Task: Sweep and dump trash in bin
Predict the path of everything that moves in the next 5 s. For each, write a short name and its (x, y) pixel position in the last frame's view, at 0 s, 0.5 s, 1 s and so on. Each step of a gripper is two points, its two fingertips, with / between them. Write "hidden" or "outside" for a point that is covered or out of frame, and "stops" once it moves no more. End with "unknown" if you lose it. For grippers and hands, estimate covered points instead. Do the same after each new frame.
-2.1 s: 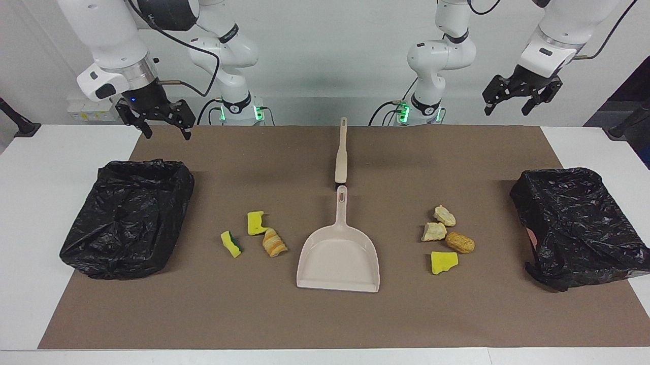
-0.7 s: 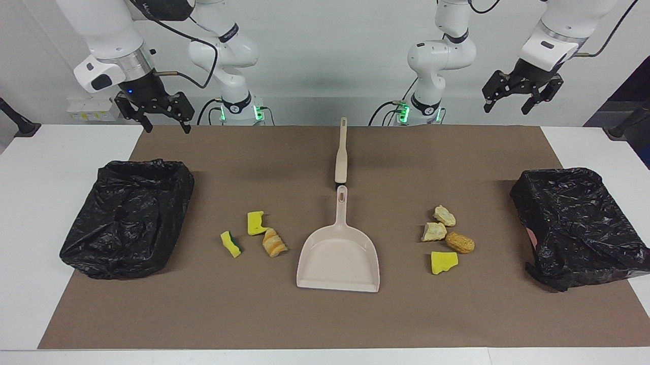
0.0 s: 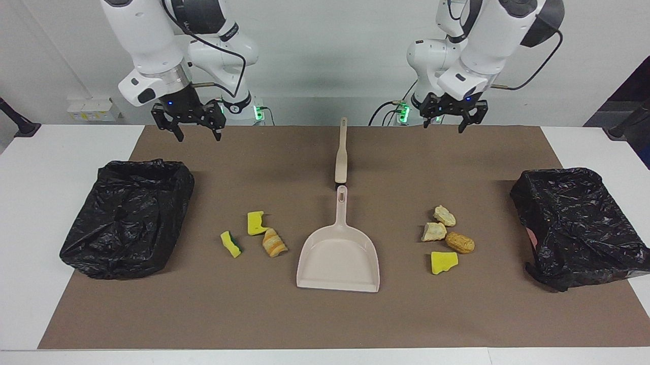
beige dustpan: (338, 251) (338, 251) (338, 251) (338, 251) (338, 251) (339, 251) (341, 243) (342, 233) (343, 206) (342, 202) (337, 201)
beige hand brush: (341, 155) (341, 155) (341, 155) (341, 155) hidden hidden hidden (422, 162) (478, 195) (484, 223) (454, 224)
pale bread chunk: (434, 232) (434, 232) (434, 232) (434, 232) (434, 232) (434, 232) (434, 232) (434, 232) (434, 232) (434, 232) (420, 227)
golden brown bread roll: (460, 242) (460, 242) (460, 242) (460, 242) (460, 242) (460, 242) (460, 242) (460, 242) (460, 242) (460, 242) (438, 242)
robot's left gripper: (424, 127)/(456, 131) (376, 133)/(405, 139) (343, 135)/(367, 143) (328, 125)/(350, 133) (329, 128)/(350, 135) (340, 136)/(347, 138) (362, 130)/(369, 131) (404, 128)/(411, 128) (454, 164)/(461, 162) (466, 191)/(473, 190) (442, 193)/(450, 192)
robot's right gripper: (184, 140)/(219, 140) (238, 173)/(271, 173) (299, 201)/(330, 201) (319, 216)/(349, 217) (319, 213)/(348, 213) (324, 210)/(345, 210) (328, 211)/(337, 211) (321, 194)/(330, 192) (303, 181)/(309, 174) (301, 183)/(305, 175) (300, 194)/(302, 186)

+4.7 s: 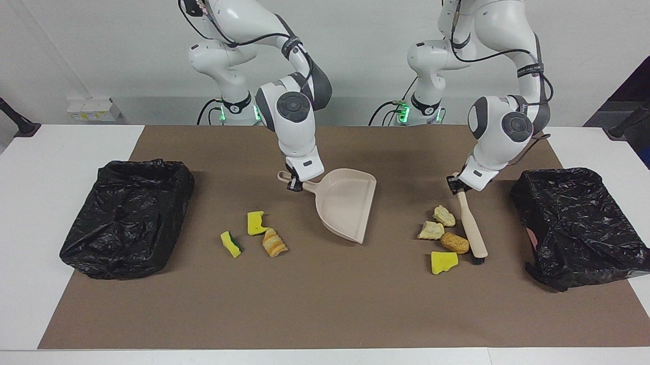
beige hand brush: (470, 225) (438, 222) (424, 215) (434, 208) (411, 203) (377, 194) (389, 187) (410, 214) (431, 244) (416, 239) (387, 211)
pale bread chunk: (444, 215) (419, 210) (407, 205) (404, 203) (389, 201) (356, 195) stops
pale bread chunk: (431, 231) (409, 223) (395, 219) (390, 218) (388, 218) (358, 219) (354, 219) (354, 219) (354, 219) (354, 219) (342, 216)
golden brown bread roll: (455, 242) (421, 242) (400, 237) (393, 235) (393, 235) (388, 239) (388, 239) (388, 239) (388, 239) (383, 235) (359, 218)
wide yellow sponge piece: (444, 262) (426, 265) (417, 265) (414, 265) (414, 265) (414, 265) (414, 265) (414, 264) (414, 264) (403, 253) (375, 224)
robot's left gripper: (455, 193)/(462, 192) (425, 191)/(432, 191) (401, 181)/(408, 181) (423, 176)/(430, 176) (397, 173)/(404, 173) (371, 163)/(378, 164) (385, 151)/(393, 153) (432, 180)/(440, 183) (460, 217)/(469, 221) (434, 213)/(442, 218) (407, 180)/(414, 185)

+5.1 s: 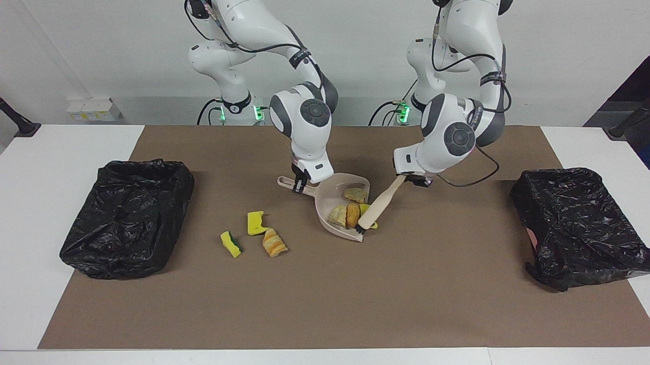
beige dustpan: (337, 204) (337, 204) (337, 204) (337, 204) (337, 204) (338, 205) (342, 204) (334, 195) (317, 192) (297, 187) (265, 184)
beige hand brush: (380, 204) (368, 193) (368, 181) (386, 176) (427, 190) (422, 176) (411, 164) (397, 166) (380, 163) (365, 157) (363, 157)
pale bread chunk: (355, 194) (350, 188) (349, 188) (348, 189) (348, 189) (350, 189) (355, 189) (346, 178) (331, 176) (313, 169) (279, 165)
pale bread chunk: (338, 215) (328, 211) (328, 211) (328, 211) (328, 211) (329, 211) (333, 212) (323, 205) (306, 202) (285, 197) (252, 195)
golden brown bread roll: (352, 214) (341, 208) (342, 208) (342, 208) (342, 208) (343, 209) (347, 209) (340, 200) (322, 197) (302, 191) (268, 189)
wide yellow sponge piece: (368, 216) (356, 210) (357, 210) (361, 210) (361, 210) (362, 211) (366, 210) (359, 200) (342, 198) (322, 191) (288, 188)
robot's left gripper: (400, 175)/(406, 180) (387, 164)/(393, 170) (388, 153)/(394, 158) (398, 145)/(405, 149) (430, 157)/(438, 158) (412, 140)/(421, 140) (401, 133)/(409, 132) (384, 136)/(391, 135) (368, 133)/(376, 133) (357, 130)/(363, 130) (354, 130)/(360, 130)
robot's right gripper: (299, 194)/(301, 186) (299, 194)/(301, 186) (299, 194)/(301, 186) (299, 194)/(301, 186) (299, 194)/(301, 186) (299, 194)/(302, 187) (302, 196)/(305, 188) (290, 187)/(293, 178) (273, 184)/(276, 176) (250, 177)/(254, 169) (212, 176)/(217, 167)

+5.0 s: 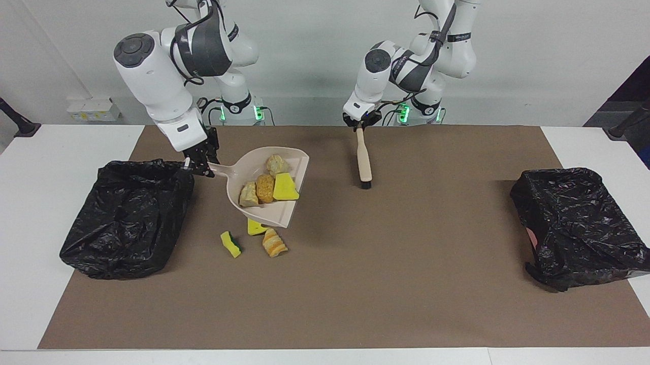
beige dustpan: (262, 184) (250, 182) (208, 178) (160, 178) (132, 182) (103, 187) (86, 174) (90, 169) (159, 178) (210, 184) (281, 206)
pale bread chunk: (276, 164) (264, 163) (225, 158) (184, 160) (169, 170) (153, 180) (153, 180) (154, 180) hidden (154, 180) (154, 180)
pale bread chunk: (249, 195) (236, 193) (194, 189) (150, 188) (134, 194) (117, 200) (120, 202) (131, 210) (124, 211) stops
golden brown bread roll: (265, 189) (253, 186) (212, 182) (169, 183) (152, 192) (135, 201) (130, 204) (119, 205) (112, 205) stops
wide yellow sponge piece: (285, 188) (273, 186) (233, 182) (189, 185) (168, 197) (147, 210) (138, 214) stops
robot's left gripper: (354, 131)/(360, 130) (352, 132)/(366, 132) (360, 143)/(383, 139) (406, 161)/(430, 159) (441, 159)/(468, 163) (478, 141)/(510, 145) (510, 125)/(545, 126) (500, 128)/(537, 131) (499, 121)/(536, 123) stops
robot's right gripper: (211, 176)/(215, 167) (203, 176)/(208, 167) (161, 167)/(166, 158) (89, 164)/(97, 155) (44, 180)/(53, 172) (36, 172)/(44, 163) (26, 147)/(34, 137) (28, 137)/(35, 127) (100, 155)/(107, 146) (148, 166)/(155, 157) (237, 191)/(243, 182)

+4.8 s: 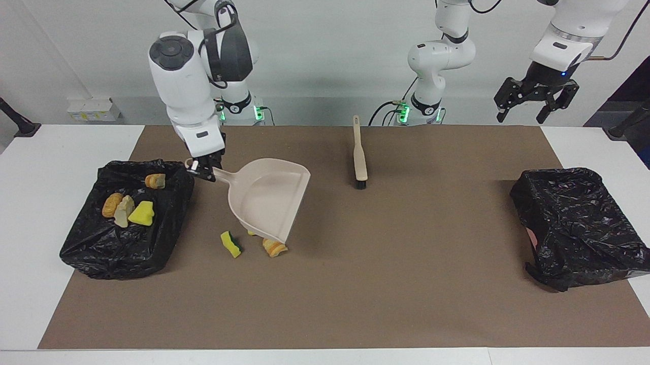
beige dustpan: (263, 196) (309, 222) (320, 237) (340, 249) (351, 249) (359, 248) stops
robot's left gripper: (502, 120)/(539, 120) (499, 117)/(536, 117) (499, 116)/(535, 117) (502, 116)/(538, 116) (502, 116)/(538, 116) (504, 115)/(540, 116) (503, 115)/(539, 115) (463, 145)/(499, 146) (393, 184)/(426, 186) (346, 200)/(376, 201) (333, 199)/(361, 198)
robot's right gripper: (210, 180)/(216, 171) (263, 194)/(270, 187) (292, 195)/(302, 192) (331, 208)/(340, 206) (340, 208)/(356, 206) (327, 183)/(357, 178) (326, 149)/(354, 144) (343, 136)/(368, 132) (346, 135)/(369, 132) (345, 136)/(365, 134) (354, 136)/(360, 136)

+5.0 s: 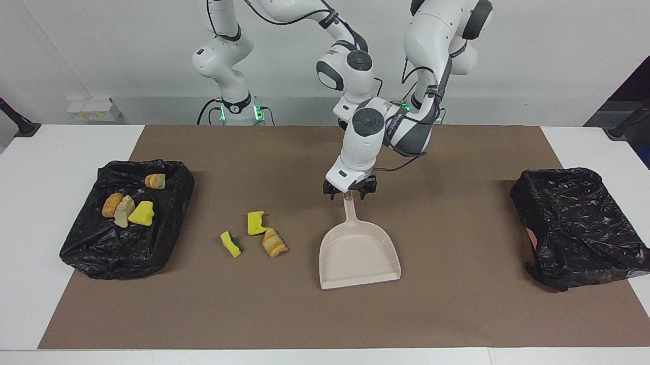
beige dustpan: (359, 248) (359, 248) (365, 254) (384, 254) (402, 230) (399, 210) (384, 206) (380, 207) (373, 207) stops
beige hand brush: hidden hidden (337, 136) (319, 138) (290, 163) (265, 186) (240, 202) (212, 220) (219, 233) (260, 232) (299, 223)
notched yellow sponge piece: (256, 223) (256, 223) (256, 223) (256, 223) (256, 223) (256, 223) (256, 223) (256, 223) (256, 223) (274, 220) (285, 212)
thin yellow-green sponge piece: (231, 243) (231, 243) (231, 243) (231, 243) (231, 243) (231, 243) (231, 243) (231, 243) (235, 243) (274, 244) (313, 235)
striped croissant piece: (274, 242) (274, 242) (274, 242) (274, 242) (274, 242) (274, 242) (274, 242) (274, 242) (274, 242) (292, 241) (327, 236)
robot's left gripper: (333, 198)/(360, 198) (336, 199)/(354, 198) (350, 203)/(360, 203) (389, 198)/(399, 201) (443, 187)/(452, 195) (448, 184)/(454, 192) (430, 184)/(434, 191) (425, 184)/(430, 191) (418, 183)/(422, 191) (414, 180)/(418, 187) (413, 180)/(418, 187)
robot's right gripper: (354, 136)/(361, 136) (352, 135)/(358, 135) (338, 119)/(344, 119) (312, 113)/(319, 112) (285, 137)/(292, 138) (259, 156)/(267, 157) (233, 170)/(242, 170) (204, 190)/(213, 191) (212, 203)/(221, 203) (252, 204)/(259, 203) (288, 195)/(295, 194)

